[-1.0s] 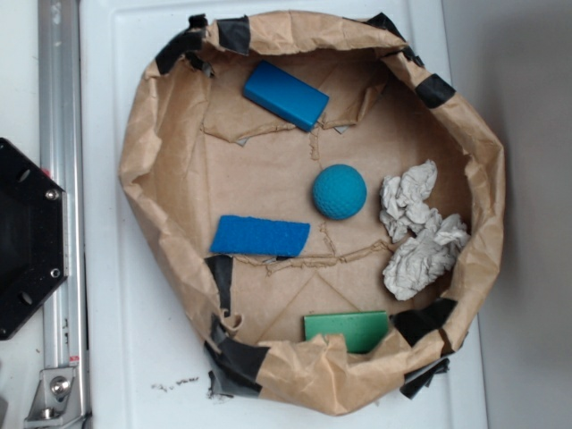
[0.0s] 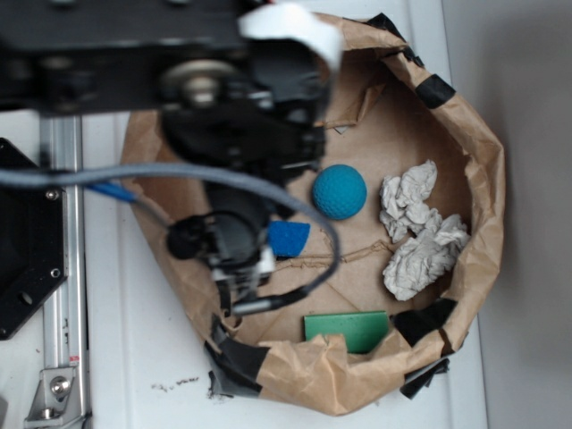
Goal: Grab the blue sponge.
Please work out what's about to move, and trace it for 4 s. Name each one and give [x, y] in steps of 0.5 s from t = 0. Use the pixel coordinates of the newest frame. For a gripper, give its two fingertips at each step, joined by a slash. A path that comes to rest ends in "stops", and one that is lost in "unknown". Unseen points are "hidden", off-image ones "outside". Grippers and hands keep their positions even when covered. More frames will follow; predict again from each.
black robot gripper: [250, 240]/[265, 147] [255, 254]/[267, 172] [260, 269]/[270, 196] [276, 252]/[283, 171] [293, 229]/[299, 134] [270, 248]/[278, 170] [264, 260]/[270, 201] [263, 247]/[267, 202] [264, 219]/[266, 183]

